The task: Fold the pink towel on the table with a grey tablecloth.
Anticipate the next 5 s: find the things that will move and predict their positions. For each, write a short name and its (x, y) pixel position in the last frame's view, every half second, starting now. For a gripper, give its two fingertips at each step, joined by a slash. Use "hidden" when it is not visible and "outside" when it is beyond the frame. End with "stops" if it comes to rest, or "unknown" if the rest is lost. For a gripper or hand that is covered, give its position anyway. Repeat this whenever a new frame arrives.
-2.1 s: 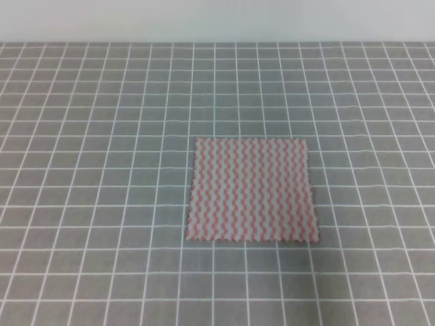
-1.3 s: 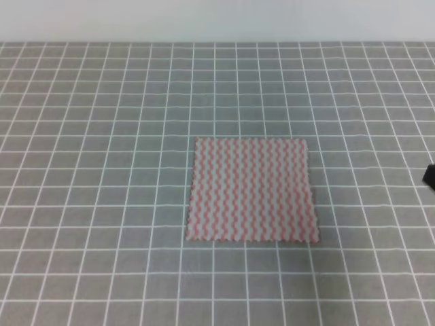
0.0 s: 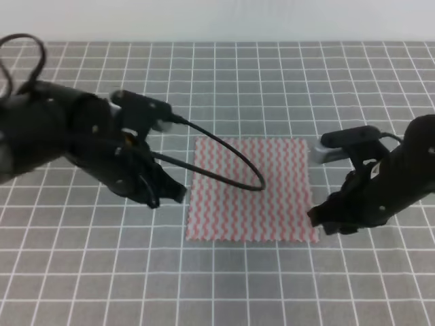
pink and white zigzag towel: (251, 190) (251, 190) (251, 189) (249, 187) (244, 182) (242, 178) (243, 174) (246, 169) (248, 162) stops
left gripper: (181, 201)/(185, 191) (190, 202)/(195, 191) (194, 202)/(198, 191) (185, 214)/(191, 205) (186, 239)/(200, 228) (196, 249)/(213, 236) (203, 232)/(217, 220) (209, 205)/(219, 194) (211, 175)/(217, 166) (210, 166)/(216, 157) (210, 162)/(216, 154)
right gripper: (326, 232)/(310, 216) (311, 232)/(298, 212) (304, 228)/(293, 211) (303, 210)/(291, 196) (297, 183)/(286, 171) (293, 172)/(282, 160) (294, 170)/(283, 159) (296, 166)/(285, 156) (297, 161)/(286, 153) stops

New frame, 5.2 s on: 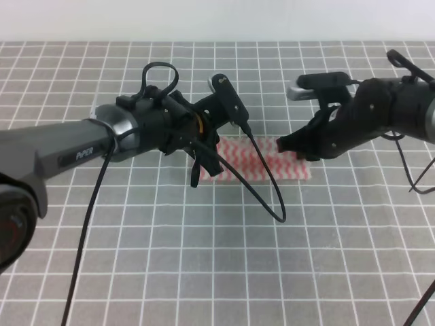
pink and white zigzag towel: (251, 159) (251, 157) (250, 156) (249, 153) (250, 153) (250, 154) (250, 154) (248, 154) (239, 153) (228, 154) (220, 156)
left gripper: (211, 164)/(217, 156) (208, 162)/(213, 154) (205, 157)/(210, 148) (205, 162)/(210, 143) (215, 161)/(221, 146) (226, 162)/(233, 152) (226, 183)/(233, 176) (224, 184)/(232, 177) (213, 157)/(221, 149) (191, 100)/(199, 89) (183, 84)/(191, 73)
right gripper: (300, 158)/(287, 149) (305, 152)/(292, 141) (308, 143)/(293, 129) (307, 150)/(294, 135) (300, 158)/(290, 140) (293, 165)/(285, 143) (294, 166)/(286, 145) (292, 155)/(282, 135) (270, 143)/(261, 124) (235, 147)/(226, 128) (211, 154)/(202, 134)

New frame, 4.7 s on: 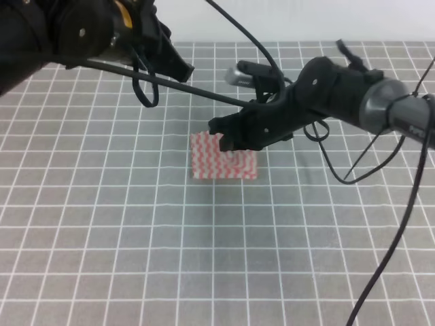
left gripper: (184, 81)/(192, 69) (182, 85)/(190, 75) (181, 86)/(190, 77) (118, 133)/(124, 96) (54, 180)/(58, 115) outside outside outside outside outside outside
right gripper: (224, 149)/(214, 130) (205, 157)/(195, 137) (182, 156)/(182, 130) (251, 121)/(243, 87) (319, 86)/(303, 44) outside outside outside outside outside outside

